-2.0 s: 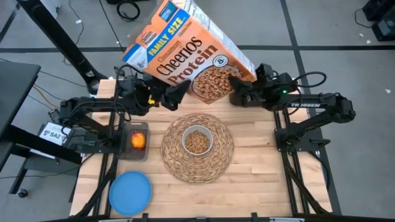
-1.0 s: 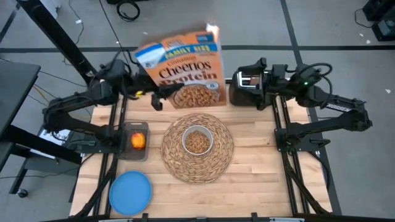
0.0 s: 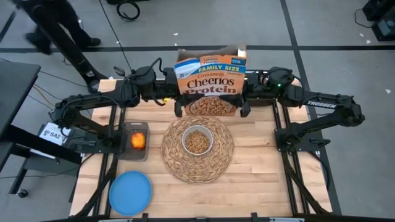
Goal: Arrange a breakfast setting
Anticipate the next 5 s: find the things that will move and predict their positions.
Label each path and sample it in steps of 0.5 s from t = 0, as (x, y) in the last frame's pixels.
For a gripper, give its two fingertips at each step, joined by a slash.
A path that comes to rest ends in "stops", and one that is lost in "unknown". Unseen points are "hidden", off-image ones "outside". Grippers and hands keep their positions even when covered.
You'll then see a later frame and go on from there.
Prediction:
orange Cheerios cereal box: (210, 83) (227, 88) (247, 140) (261, 174) (266, 183) (271, 192) (275, 195) (276, 190) (273, 186) stops
robot's left gripper: (204, 86)/(204, 96) (177, 84)/(175, 98) (163, 83)/(160, 97) (162, 95)/(153, 108) (162, 95)/(153, 108) (162, 94)/(155, 107) (163, 94)/(157, 107) (164, 92)/(158, 105) (185, 81)/(184, 93) (211, 100)/(209, 109) (219, 107)/(218, 116)
robot's right gripper: (218, 97)/(216, 87) (233, 100)/(231, 92) (249, 146)/(244, 140) (269, 179)/(260, 175) (276, 189)/(268, 187) (276, 189)/(264, 185) (282, 190)/(267, 184) (285, 183)/(268, 175) (285, 177)/(269, 168) (290, 170)/(273, 159) (303, 150)/(286, 137)

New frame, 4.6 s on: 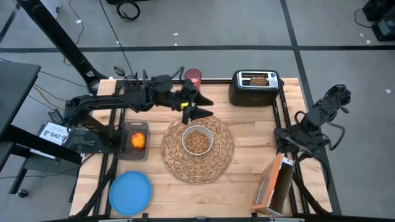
orange Cheerios cereal box: (273, 186) (274, 186) (274, 186) (274, 186) (275, 187) (280, 191) stops
blue plate: (130, 193) (130, 193) (130, 193) (130, 193) (130, 193) (130, 193) (130, 193) (130, 193) (128, 195) (147, 182) (166, 168)
robot's left gripper: (214, 104)/(213, 113) (221, 110)/(220, 120) (230, 131)/(230, 145) (238, 161)/(235, 175) (224, 170)/(224, 183) (178, 198)/(183, 205) (148, 201)/(158, 203) (147, 200)/(153, 201) (146, 202)/(146, 202) (159, 208)/(159, 208) (165, 181)/(165, 181)
robot's right gripper: (293, 168)/(276, 157) (291, 140)/(279, 125) (261, 111)/(263, 99) (253, 132)/(253, 120) (272, 162)/(269, 152) (278, 164)/(273, 153) (272, 159)/(268, 148) (270, 158)/(266, 146) (270, 149)/(265, 137) (270, 137)/(266, 124) (261, 142)/(259, 128)

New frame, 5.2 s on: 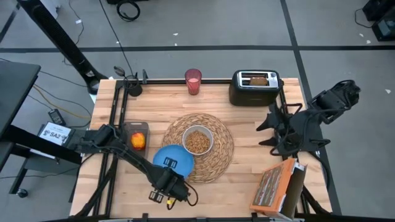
white bowl of cereal: (197, 140) (202, 137) (201, 138) (201, 139) (201, 139) (201, 139) (201, 139) (201, 139) (203, 138) (206, 134) (205, 133)
robot's left gripper: (164, 179)/(164, 179) (171, 176)/(170, 176) (168, 179)/(168, 181) (164, 179)/(163, 185) (178, 171)/(180, 176) (177, 166)/(179, 171) (177, 163)/(179, 168) (178, 162)/(180, 167) (178, 160)/(181, 165) (182, 155)/(184, 159) (181, 149)/(184, 154)
robot's right gripper: (258, 144)/(256, 131) (254, 150)/(252, 136) (248, 151)/(246, 138) (244, 140)/(245, 127) (240, 123)/(243, 112) (216, 130)/(223, 123) (210, 135)/(217, 129) (209, 134)/(213, 132) (213, 131)/(214, 131) (216, 127)/(216, 126) (217, 128)/(217, 128)

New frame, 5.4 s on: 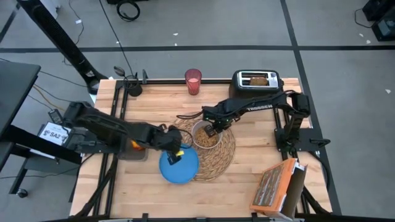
robot's left gripper: (176, 142)/(178, 148) (173, 131)/(176, 137) (172, 124)/(173, 130) (158, 115)/(160, 121) (162, 116)/(164, 122) (174, 116)/(176, 122) stops
robot's right gripper: (218, 131)/(220, 129) (224, 113)/(231, 110) (238, 81)/(245, 86) (231, 78)/(239, 76) (254, 68)/(260, 61) (264, 85)/(267, 77) (260, 86)/(262, 78) (258, 87)/(259, 79) (256, 88)/(257, 81) stops

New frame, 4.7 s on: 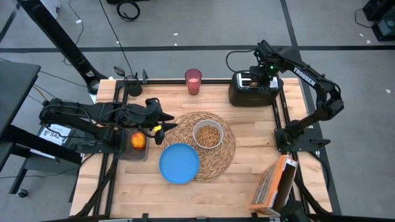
slice of toast: (259, 83) (259, 83) (258, 83) (257, 80) (250, 70) (236, 73) (200, 120) (175, 154) (167, 170) (170, 163) (175, 165)
robot's left gripper: (175, 118)/(177, 124) (175, 118)/(177, 124) (175, 118)/(177, 124) (177, 109)/(179, 115) (186, 96)/(189, 102) (193, 80)/(197, 96) (170, 97)/(173, 114) (149, 114)/(147, 128) (145, 119)/(141, 133) (145, 117)/(141, 132) (147, 118)/(144, 132)
robot's right gripper: (257, 88)/(257, 84) (258, 86)/(258, 84) (259, 84)/(259, 82) (262, 81)/(263, 79) (254, 71)/(255, 69) (248, 62)/(248, 61) (213, 109)/(212, 108) (181, 159)/(181, 158) (173, 167)/(173, 166) (175, 160)/(175, 159) (187, 160)/(187, 160)

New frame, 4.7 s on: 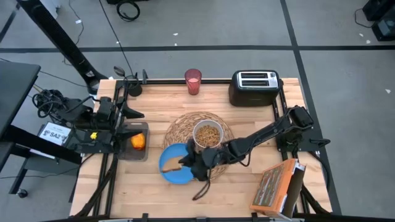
robot's left gripper: (145, 117)/(142, 131) (150, 120)/(148, 134) (156, 126)/(155, 140) (157, 127)/(155, 141) (157, 128)/(155, 142) (154, 125)/(151, 138) (145, 131)/(147, 141) (130, 130)/(140, 134) (132, 138)/(144, 137) (129, 143)/(143, 140) (129, 142)/(142, 137)
robot's right gripper: (179, 164)/(178, 163) (189, 161)/(188, 161) (179, 165)/(179, 165) (184, 165)/(182, 165) (186, 168)/(181, 165) (188, 169)/(183, 164) (188, 168)/(184, 161) (192, 128)/(195, 113) (209, 87)/(219, 69) (214, 90)/(221, 71) (214, 91)/(221, 73)

